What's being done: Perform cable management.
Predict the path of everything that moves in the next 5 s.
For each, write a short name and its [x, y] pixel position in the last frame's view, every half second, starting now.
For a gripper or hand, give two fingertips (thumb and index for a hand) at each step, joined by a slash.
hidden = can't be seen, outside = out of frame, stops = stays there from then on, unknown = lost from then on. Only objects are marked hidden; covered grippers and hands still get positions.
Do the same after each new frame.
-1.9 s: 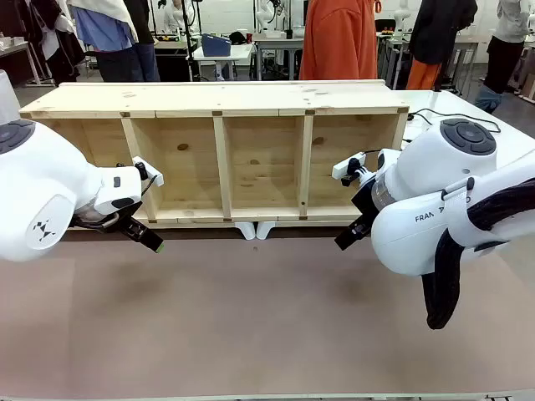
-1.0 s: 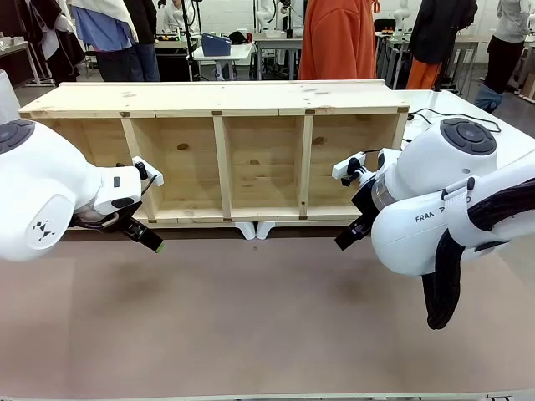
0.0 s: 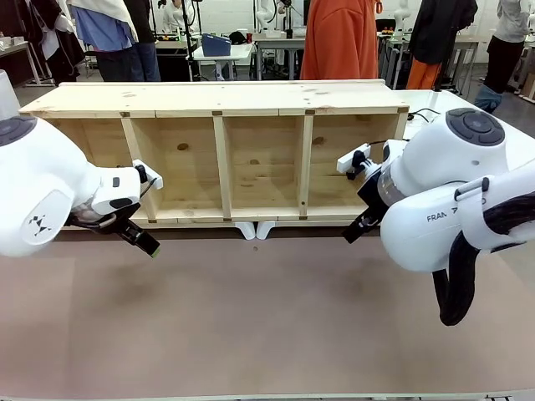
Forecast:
black power cable with plug: [451, 122] hidden [451, 122] [451, 122] [451, 122] [450, 123] [438, 120] [421, 121] hidden hidden hidden
hand on the right: outside outside outside outside outside [411, 114]/[419, 116] outside outside outside [227, 70]/[217, 77] [207, 59]/[194, 65]
robot's left gripper: [156, 253]/[129, 235] [130, 211]/[99, 194] [65, 167]/[29, 149] [26, 162]/outside stops
robot's right gripper: [375, 216]/[348, 237] [399, 177]/[365, 198] [456, 134]/[412, 155] [487, 120]/[435, 141] stops

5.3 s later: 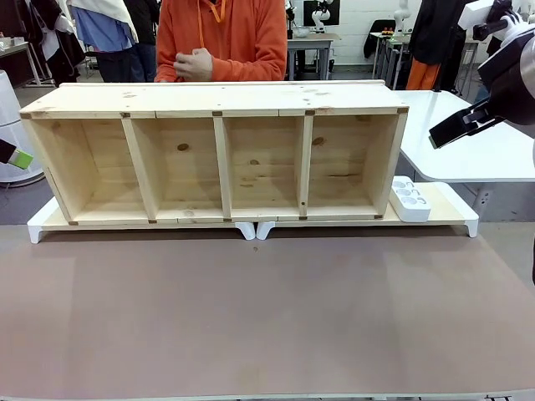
black power cable with plug: hidden hidden hidden hidden hidden hidden [206, 234] [210, 241] [212, 247] [212, 251] [209, 252]

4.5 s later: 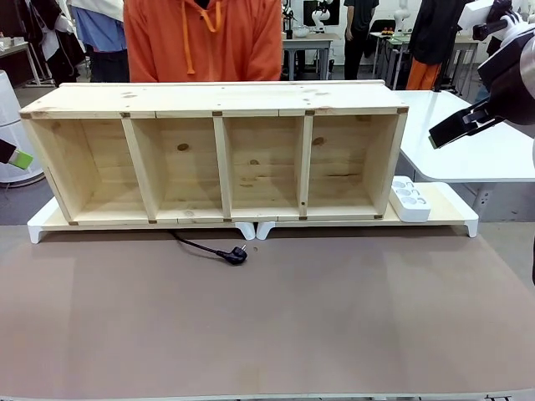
robot's right gripper: [486, 120]/[435, 140] [486, 120]/[435, 140] [486, 120]/[435, 140] [486, 120]/[435, 140] [486, 120]/[435, 140] [486, 120]/[435, 140] [456, 123]/[409, 146] [364, 136]/[328, 161] [289, 170]/[261, 197] [264, 184]/[240, 211] [245, 207]/[223, 236]

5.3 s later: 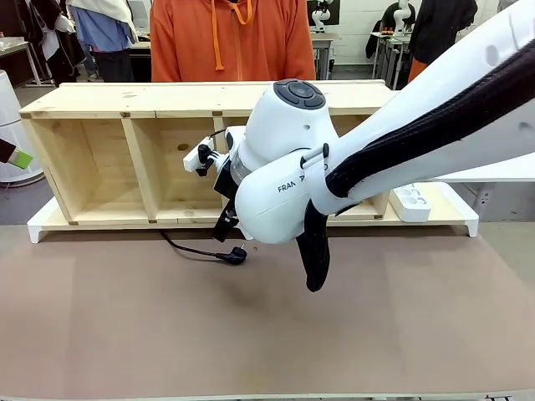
robot's right gripper: [237, 209]/[217, 238] [234, 208]/[213, 236] [236, 208]/[215, 236] [234, 228]/[214, 255] [220, 242]/[202, 267] [220, 247]/[206, 271] [222, 253]/[210, 276] [224, 255]/[213, 276] [224, 263]/[219, 273] stops

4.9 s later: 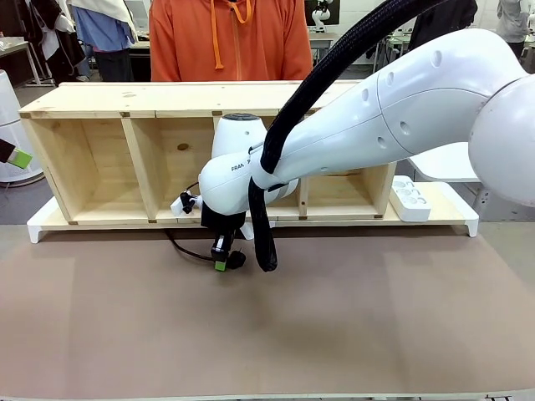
black power cable with plug: [208, 258] [208, 258] [208, 258] [208, 258] [208, 258] [206, 256] [220, 257] [247, 263] [272, 269] [281, 266] [281, 261]
robot's right gripper: [222, 264]/[220, 269] [222, 264]/[220, 269] [222, 264]/[220, 269] [222, 264]/[220, 269] [222, 264]/[220, 269] [219, 262]/[216, 267] [231, 265]/[228, 269] [258, 273]/[254, 277] [302, 295]/[297, 299] [304, 280]/[298, 284] [303, 280]/[297, 284]

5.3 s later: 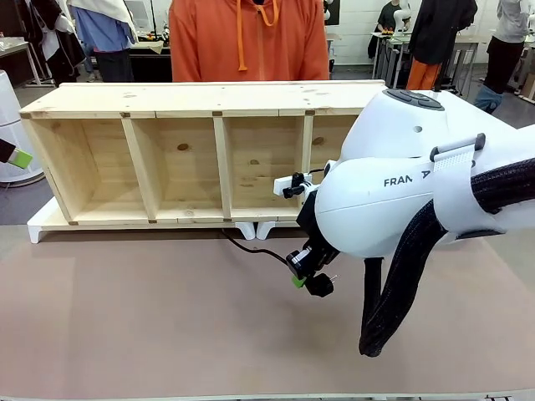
black power cable with plug: [282, 260] [292, 249] [324, 228] [351, 216] [369, 213] [371, 212] [371, 213] [370, 213] [366, 203] [360, 184] [358, 177]
robot's right gripper: [303, 280]/[297, 283] [311, 274]/[305, 277] [366, 241]/[359, 242] [447, 215]/[440, 214] [471, 212]/[464, 210] [469, 212]/[462, 210] [469, 212]/[462, 210] [469, 212]/[462, 210] [463, 197]/[456, 195] [452, 159]/[445, 159] [456, 143]/[449, 142]

